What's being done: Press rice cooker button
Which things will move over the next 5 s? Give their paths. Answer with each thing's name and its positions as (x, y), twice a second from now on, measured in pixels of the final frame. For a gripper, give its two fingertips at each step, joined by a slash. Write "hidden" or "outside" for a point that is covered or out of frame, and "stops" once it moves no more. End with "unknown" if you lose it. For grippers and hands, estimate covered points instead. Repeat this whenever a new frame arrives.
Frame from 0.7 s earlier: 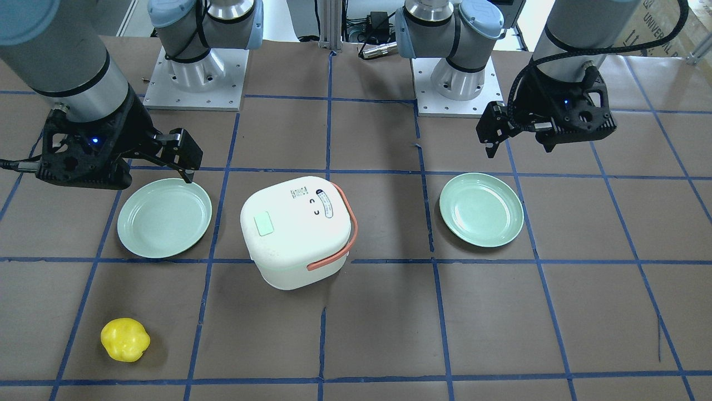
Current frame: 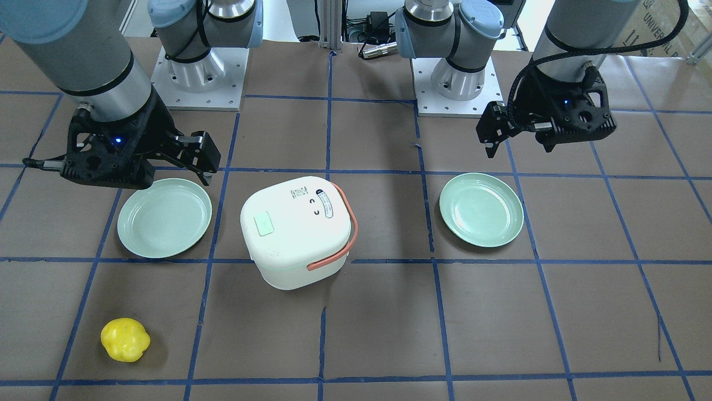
robot's right gripper: (207, 180)/(153, 176) (241, 187)/(217, 187) (247, 201)/(245, 201) (260, 215)/(259, 215) (261, 218)/(259, 218) (262, 222)/(260, 222) stops

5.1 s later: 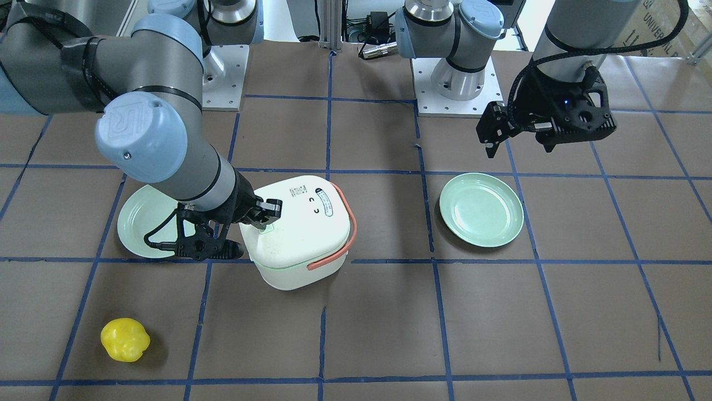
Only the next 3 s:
robot's right gripper: (264, 223)/(261, 223) (265, 192)/(258, 191) (233, 178)/(192, 177) (211, 172)/(149, 173) (189, 164)/(128, 167) stops

